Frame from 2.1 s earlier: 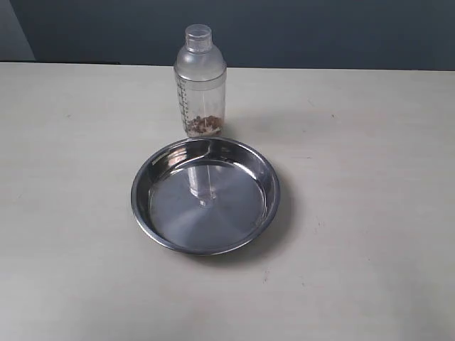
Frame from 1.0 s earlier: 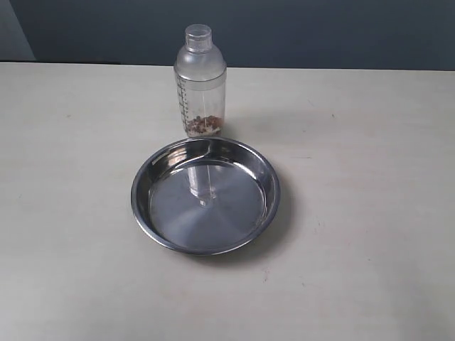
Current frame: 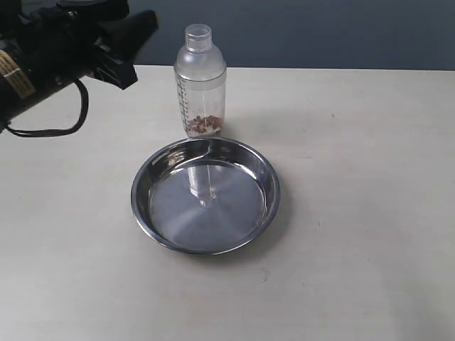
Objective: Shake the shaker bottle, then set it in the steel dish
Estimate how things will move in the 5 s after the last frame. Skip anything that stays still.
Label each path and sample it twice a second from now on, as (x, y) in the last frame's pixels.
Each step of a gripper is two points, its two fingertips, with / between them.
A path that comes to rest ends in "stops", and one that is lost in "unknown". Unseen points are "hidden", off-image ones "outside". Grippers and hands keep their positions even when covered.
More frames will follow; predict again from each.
clear plastic shaker bottle: (201, 83) (201, 83) (200, 82) (201, 81) (203, 81) (205, 80) (193, 36) (192, 28) (193, 72) (170, 106) (159, 114)
robot's left gripper: outside/(159, 13) (171, 25)/(208, 51) (192, 45)/(221, 67) (200, 70)/(226, 90) (206, 76)/(234, 96) (211, 77)/(235, 95) (207, 51)/(234, 69) (211, 64)/(242, 83) (191, 10)/(239, 38) (171, 90)/(217, 110) (178, 90)/(224, 112)

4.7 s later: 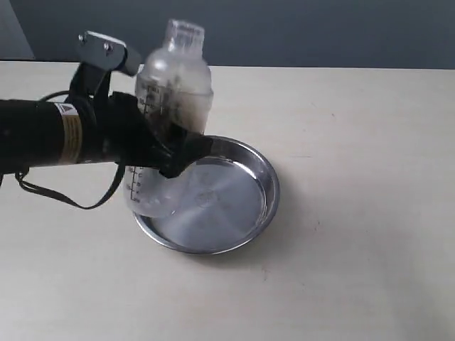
clear plastic shaker bottle: (169, 122) (153, 109) (136, 95) (155, 70) (174, 45) (189, 27) (190, 36) (191, 45) (188, 65) (198, 66) (201, 103)
robot's left gripper: (171, 109)/(216, 130) (189, 96)/(236, 117) (140, 98)/(187, 110) (191, 95)/(239, 120) (185, 40)/(239, 57) (193, 4)/(252, 21) (190, 88)/(238, 109) (190, 43)/(243, 63) (194, 75)/(243, 89) (191, 72)/(238, 88) (204, 2)/(260, 20)

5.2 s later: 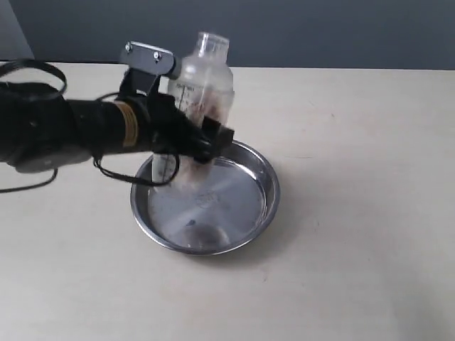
clear plastic shaker bottle: (197, 115) (204, 116) (199, 75) (207, 82) (205, 88) (211, 103) (215, 105) (217, 76) (215, 80) (217, 67) (224, 26)
robot's left gripper: (192, 108)/(238, 125) (198, 42)/(250, 61) (194, 111)/(240, 130) (204, 40)/(256, 60) (201, 115)/(246, 136) (204, 50)/(255, 72) (221, 56)/(272, 78) (206, 142)/(249, 163) (212, 60)/(261, 85) (211, 31)/(264, 54) (215, 99)/(261, 122)

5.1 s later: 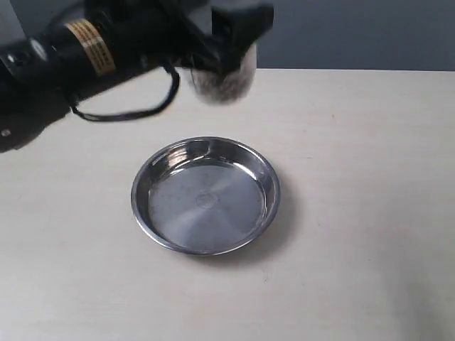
clear plastic shaker bottle: (225, 20) (217, 95) (213, 58) (212, 24) (212, 22) (217, 97) (228, 122) (237, 102) (228, 120) (231, 142) (230, 145)
robot's left gripper: (217, 0)/(274, 24) (211, 104)/(256, 125) (209, 29)/(263, 50) (210, 9)/(266, 31) (211, 61)/(260, 79) (210, 110)/(254, 132) (220, 126)/(263, 150) (238, 91)/(280, 124) (228, 111)/(265, 139) (234, 129)/(268, 158) (233, 131)/(269, 165)

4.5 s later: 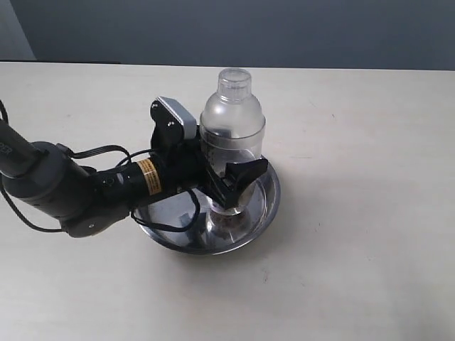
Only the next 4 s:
robot's left gripper: (234, 130)/(267, 159) (232, 131)/(269, 167) (222, 134)/(258, 169) (222, 67)/(264, 109) outside outside outside outside outside

